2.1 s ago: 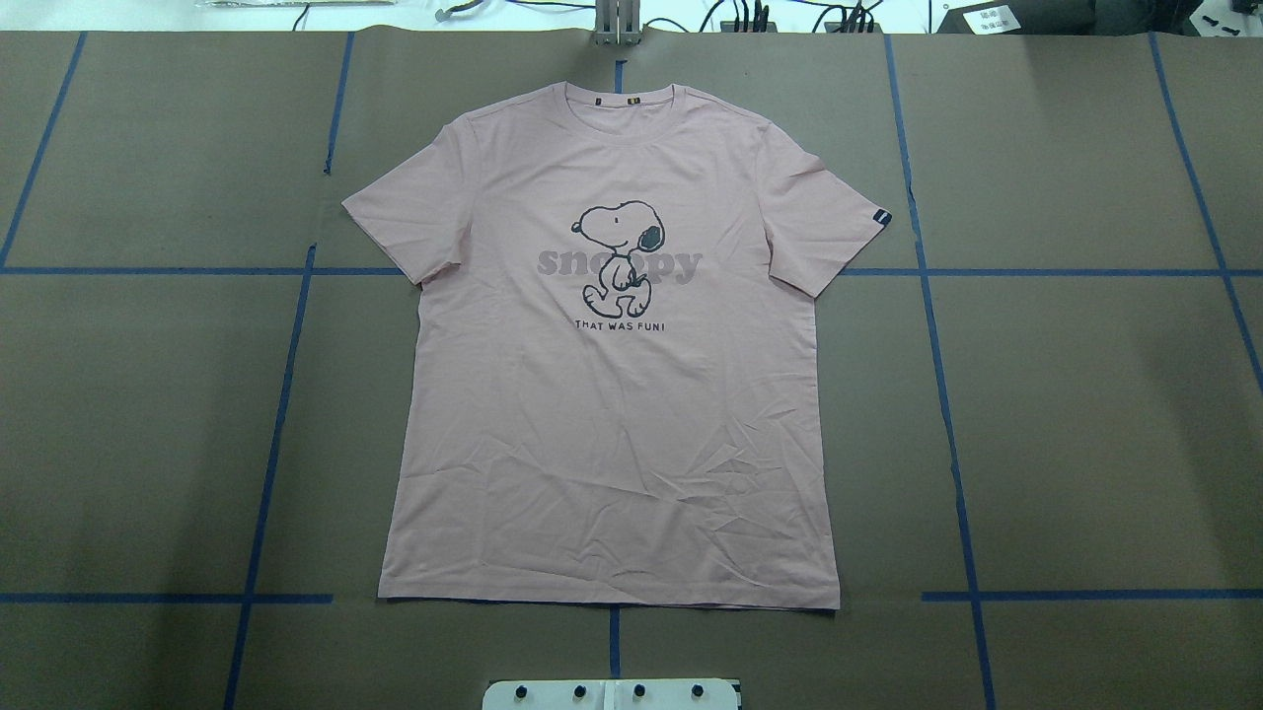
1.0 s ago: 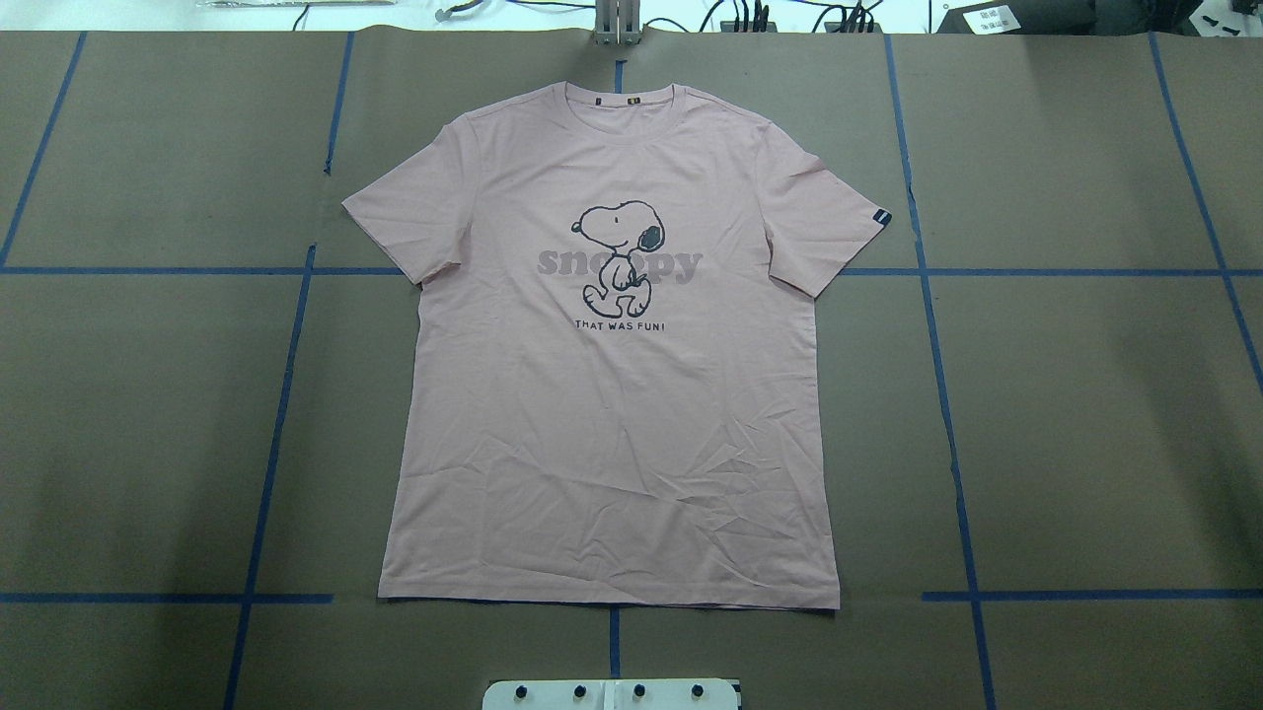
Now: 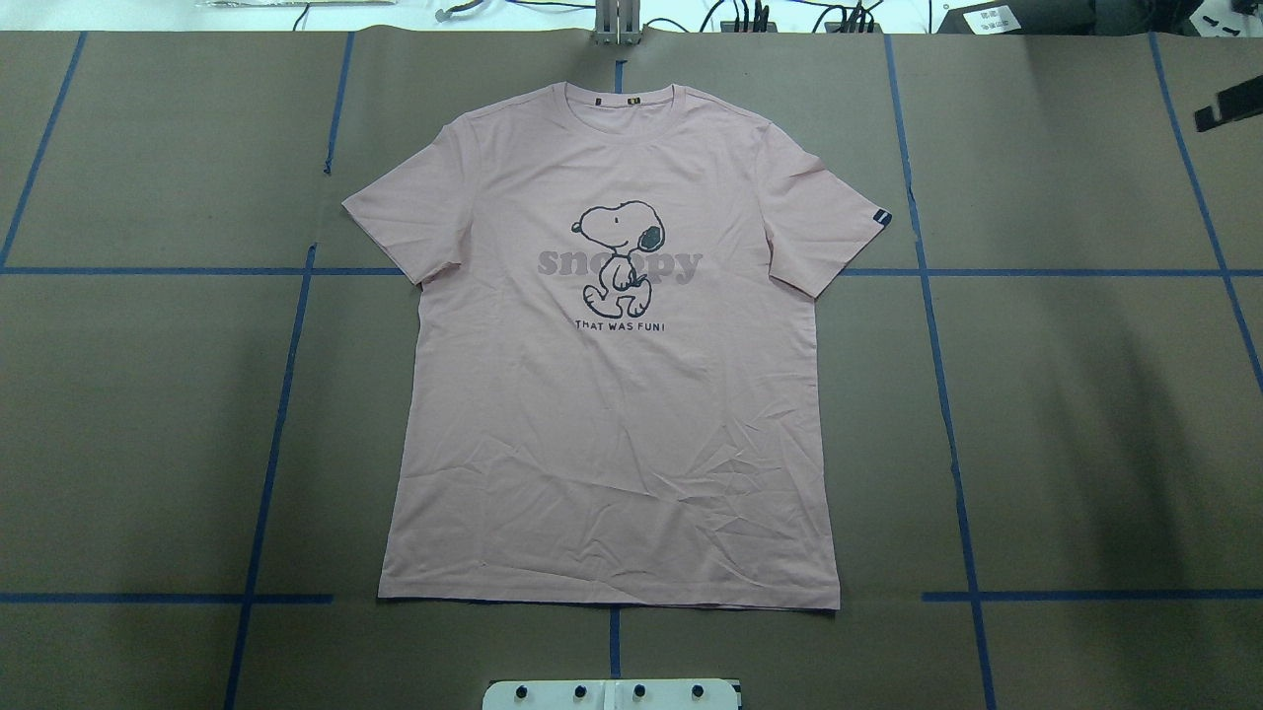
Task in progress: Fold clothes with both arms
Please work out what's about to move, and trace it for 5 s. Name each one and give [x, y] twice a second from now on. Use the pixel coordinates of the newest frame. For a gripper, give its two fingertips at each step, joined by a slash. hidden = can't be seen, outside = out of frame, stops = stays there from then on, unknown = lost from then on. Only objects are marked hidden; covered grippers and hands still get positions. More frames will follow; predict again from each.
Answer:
robot's left gripper: outside outside outside outside outside outside outside outside outside outside [13, 80]/[73, 108]
robot's right gripper: [1192, 124]/outside [964, 115]/[1035, 116] [866, 160]/[922, 165] [854, 192]/[896, 196] [860, 204]/[897, 207] [865, 208]/[897, 211] [867, 204]/[868, 204] [817, 170]/[819, 171] [732, 163]/[733, 163] [690, 154]/[723, 161] [758, 86]/[833, 89]

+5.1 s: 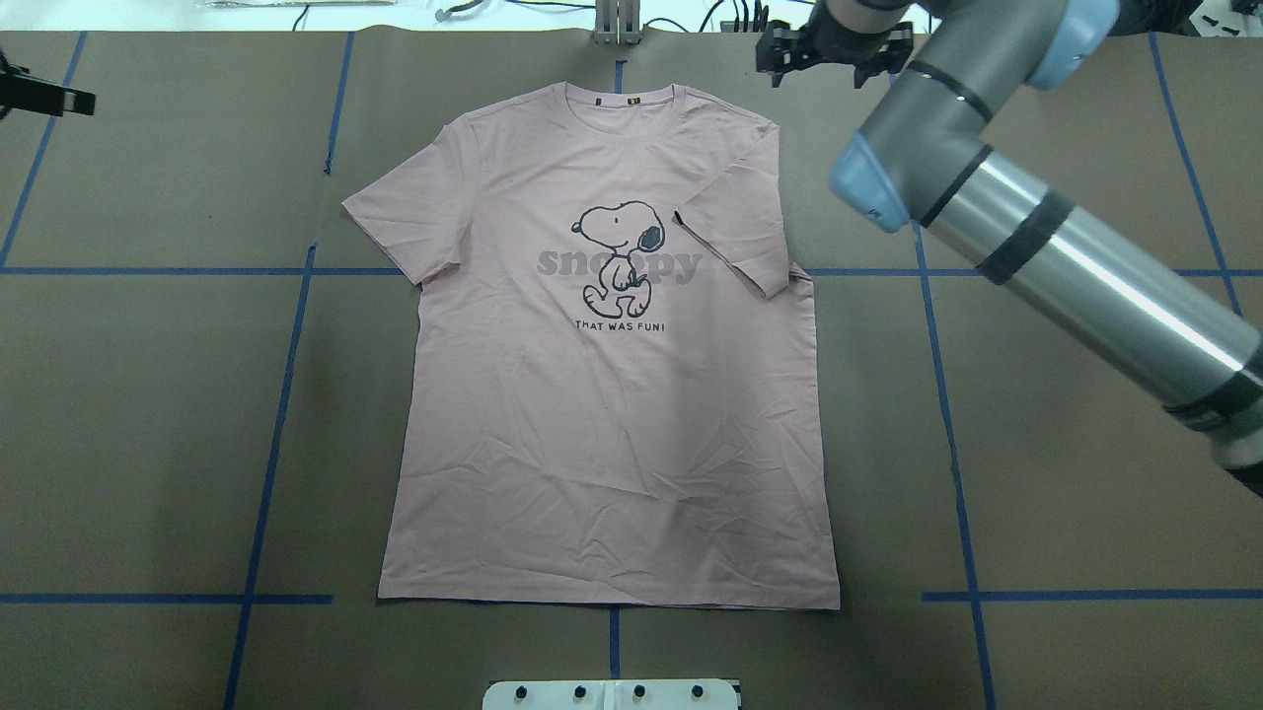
robot's left gripper: [34, 82]/[94, 107] [231, 129]/[275, 131] [321, 179]/[361, 176] [337, 197]/[371, 195] [342, 204]/[371, 203] [361, 199]/[362, 199] [390, 175]/[390, 175] [462, 171]/[463, 171] [500, 174]/[517, 173] [469, 183]/[537, 187] [453, 262]/[529, 269]
robot's right gripper: [777, 83]/[852, 84] [954, 80]/[1022, 73] [982, 85]/[1049, 78] [984, 86]/[1051, 79] [986, 88]/[1053, 80] [986, 87]/[1053, 80] [986, 87]/[1053, 80] [985, 86]/[1052, 79] [981, 84]/[1048, 77] [926, 104]/[994, 105] [840, 270]/[912, 284]

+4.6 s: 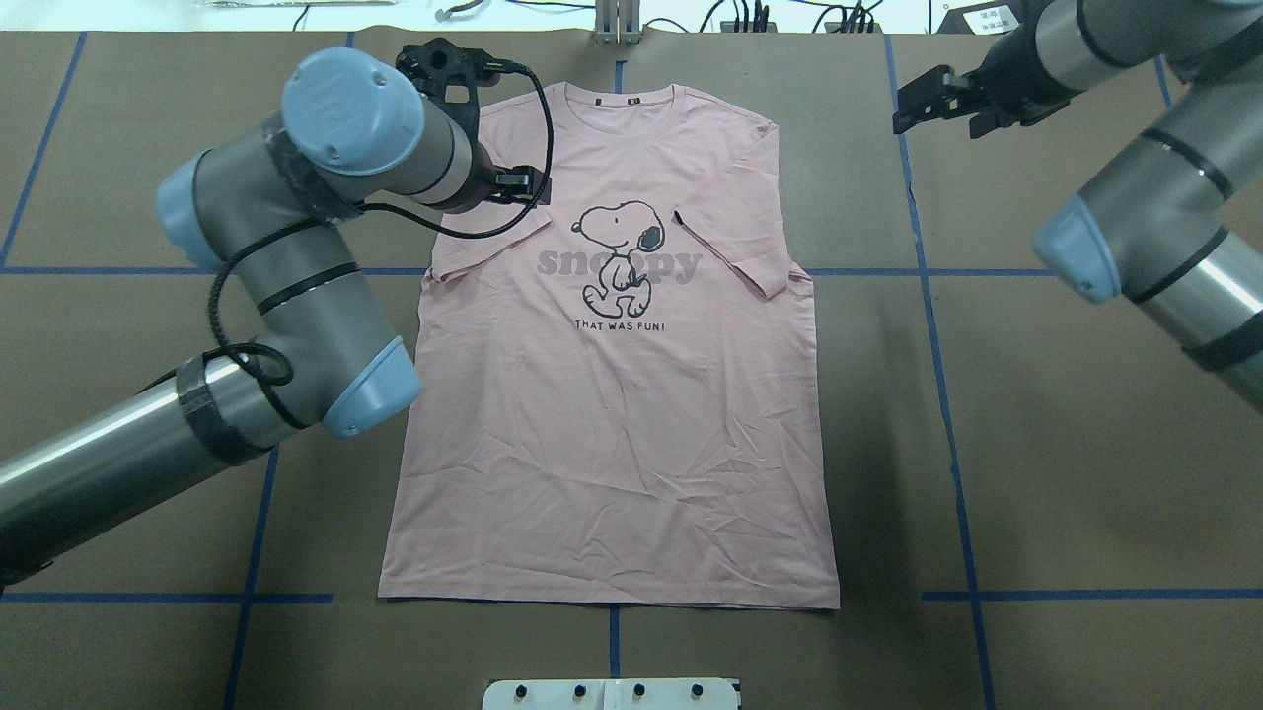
robot's left gripper: [457, 194]/[533, 199] [454, 303]/[531, 307] [444, 487]/[514, 481] [396, 573]/[451, 567] [375, 581]/[428, 575] [380, 580]/[421, 576] [383, 580]/[415, 577] [373, 582]/[407, 578] [388, 585]/[396, 584] [392, 588]/[396, 588] [401, 589]/[401, 589]
robot's right gripper: [895, 132]/[965, 136] [835, 325]/[907, 341] [824, 514]/[888, 537] [816, 580]/[875, 599] [816, 580]/[875, 599] [817, 580]/[876, 599] [817, 581]/[876, 600] [817, 581]/[876, 600] [817, 581]/[877, 600] [820, 581]/[879, 600] [832, 591]/[882, 610]

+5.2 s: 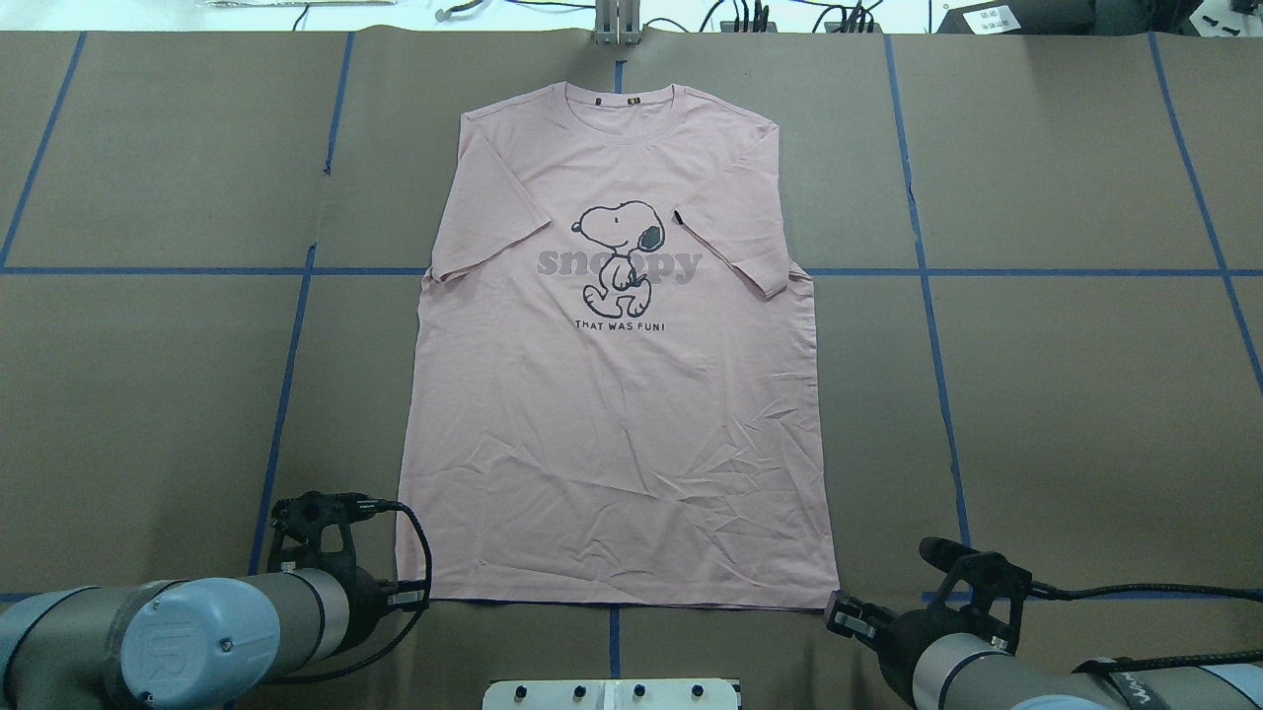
pink Snoopy T-shirt: [614, 357] [614, 357] [614, 357] [614, 357] [614, 357] [614, 357] [614, 357] [614, 357] [615, 362] [618, 405] [619, 403]
robot's left gripper: [404, 588]/[405, 588] [406, 574]/[407, 574] [405, 568]/[406, 568] [406, 565]/[407, 565] [407, 564]/[407, 564] [407, 564]/[408, 564] [408, 562]/[409, 562] [408, 562]/[409, 562] [408, 565]/[408, 565] [366, 570]/[366, 570] [374, 493]/[375, 493]
robot's right gripper: [836, 600]/[879, 616] [817, 608]/[856, 622] [820, 586]/[856, 597] [802, 575]/[837, 586] [805, 569]/[840, 580] [808, 575]/[847, 586] [809, 580]/[843, 590] [819, 585]/[821, 585] [818, 575]/[820, 575] [863, 599]/[865, 599] [865, 533]/[867, 533]

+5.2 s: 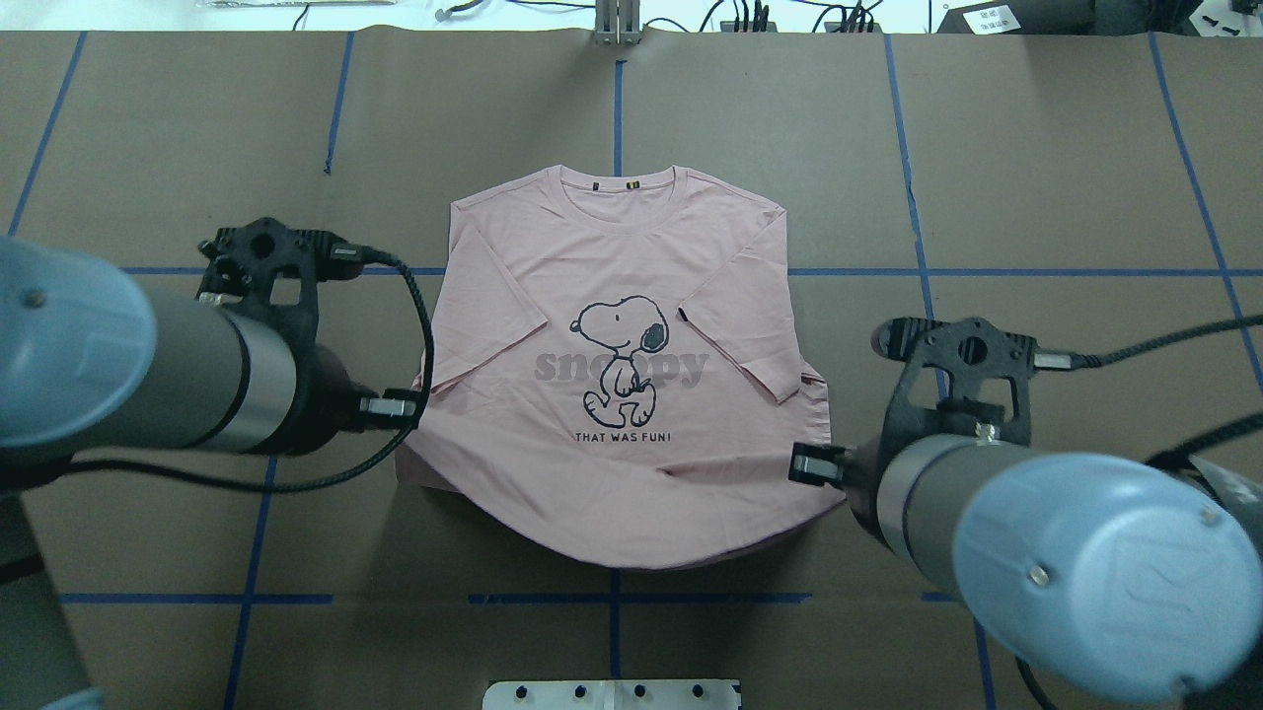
pink Snoopy T-shirt: [618, 371] [616, 329] [616, 313] [619, 308] [624, 306] [624, 306] [624, 306] [624, 306] [622, 305] [620, 304] [579, 285]
robot's left gripper: [387, 418]/[388, 418] [389, 269]/[390, 269] [405, 199]/[406, 199] [412, 184]/[422, 185] [374, 160]/[431, 174] [352, 230]/[422, 247] [390, 378]/[443, 382] [407, 407]/[450, 409] [423, 406]/[452, 407] [429, 397]/[430, 397] [347, 296]/[347, 296]
robot's right gripper: [847, 463]/[849, 463] [821, 300]/[823, 300] [816, 227]/[817, 227] [811, 192]/[813, 192] [798, 182]/[842, 185] [786, 190]/[856, 192] stops

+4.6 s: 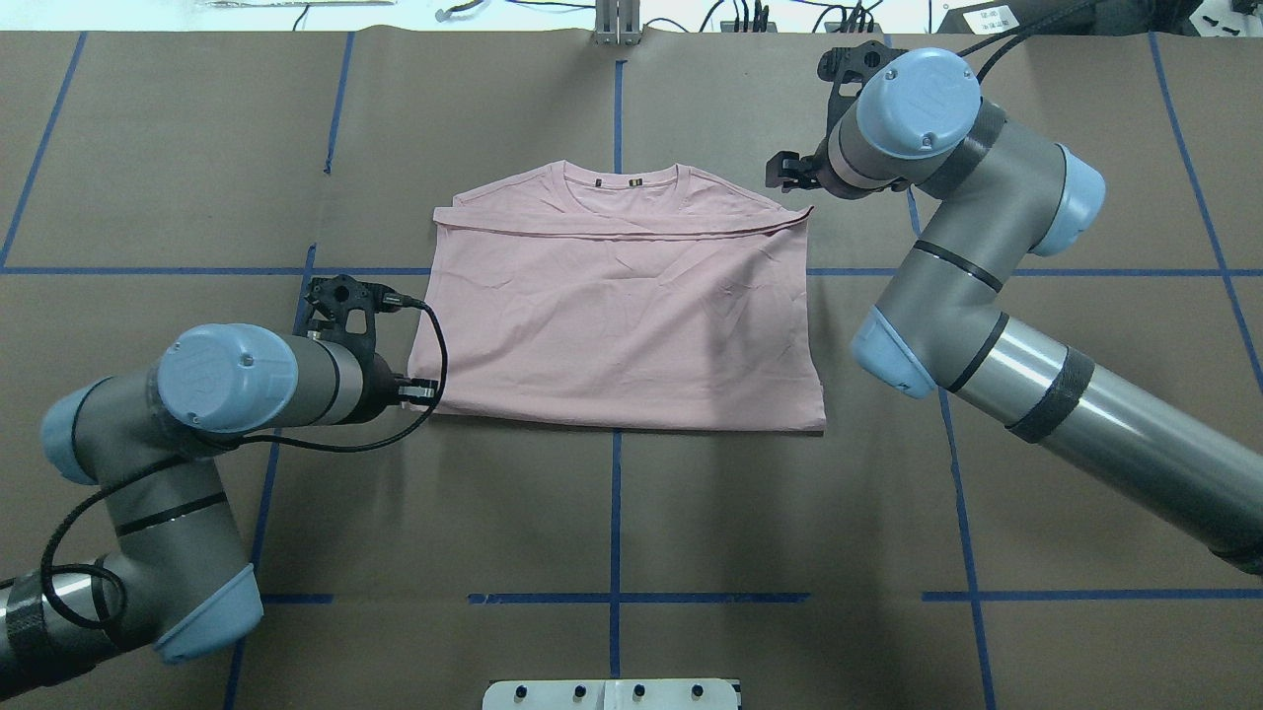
pink Snoopy T-shirt: [620, 304] [565, 279] [512, 254] [495, 235] [493, 235] [493, 235] [493, 235] [496, 237] [506, 244] [534, 274] [585, 338]
robot's left gripper: [416, 385]/[417, 385] [333, 258]/[333, 258] [333, 139]/[333, 139] [332, 97]/[345, 101] [304, 91]/[365, 111] [301, 92]/[364, 112] [302, 94]/[365, 114] [302, 95]/[365, 115] [302, 95]/[365, 115] [305, 93]/[368, 114] [317, 92]/[380, 112]
robot's right gripper: [787, 186]/[859, 189] [786, 188]/[858, 191] [783, 188]/[855, 190] [769, 186]/[841, 191] [679, 199]/[742, 216] [624, 253]/[675, 265] [624, 287]/[661, 294] [629, 298]/[653, 302] [643, 302]/[645, 303] [671, 343]/[673, 343] [704, 440]/[706, 440]

